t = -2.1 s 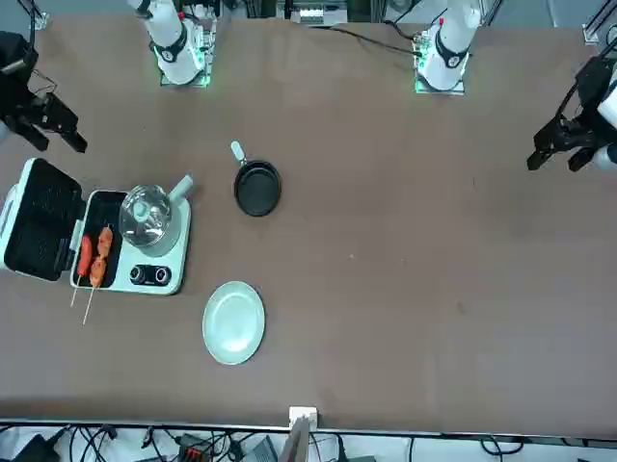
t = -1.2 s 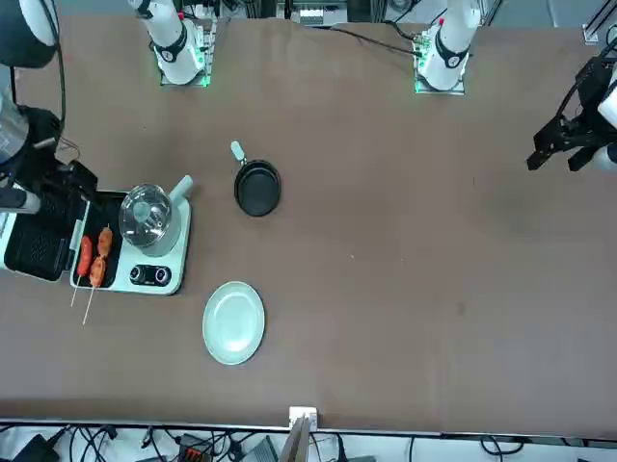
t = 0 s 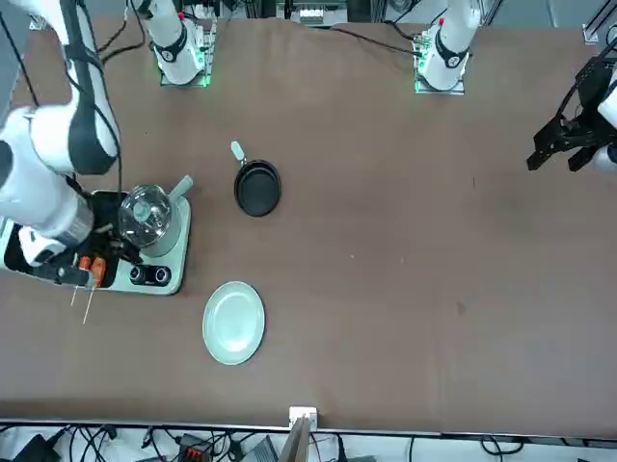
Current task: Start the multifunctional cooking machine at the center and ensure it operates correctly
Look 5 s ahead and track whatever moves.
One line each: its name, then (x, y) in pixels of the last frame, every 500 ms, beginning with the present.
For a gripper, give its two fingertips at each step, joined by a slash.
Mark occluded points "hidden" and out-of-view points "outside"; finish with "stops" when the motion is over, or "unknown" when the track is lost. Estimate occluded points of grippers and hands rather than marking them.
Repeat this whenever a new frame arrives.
left gripper: (120, 256)/(141, 261) (141, 270)/(159, 276) (150, 272)/(165, 281) (154, 273)/(166, 283) (155, 273)/(167, 284) (157, 273)/(169, 286) (159, 273)/(170, 286) (160, 271)/(169, 285) (160, 272)/(169, 283) stops

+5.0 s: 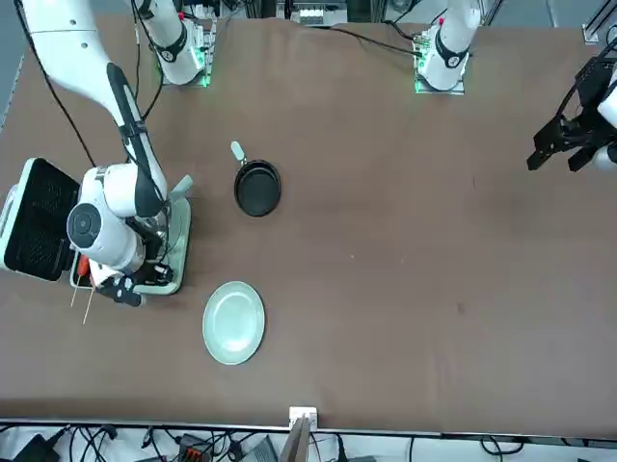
left gripper: (159, 272)/(171, 279) (157, 273)/(171, 272) (157, 274)/(171, 269) (158, 275)/(170, 266) (159, 276)/(169, 265) (160, 277)/(167, 264) (161, 277)/(166, 261) (159, 275)/(165, 258) (152, 272)/(160, 254) (141, 265)/(151, 248) (118, 248)/(133, 235)

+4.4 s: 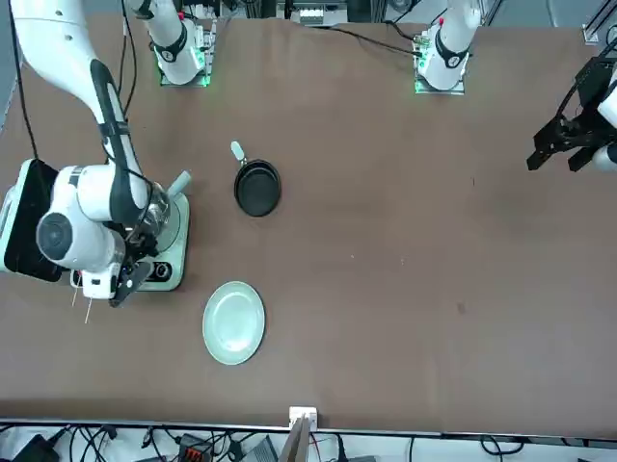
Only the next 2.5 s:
left gripper: (147, 269)/(156, 251) (123, 253)/(137, 238) (100, 236)/(118, 226) (70, 204)/(96, 201) (45, 161)/(80, 162) (38, 133)/(78, 136)

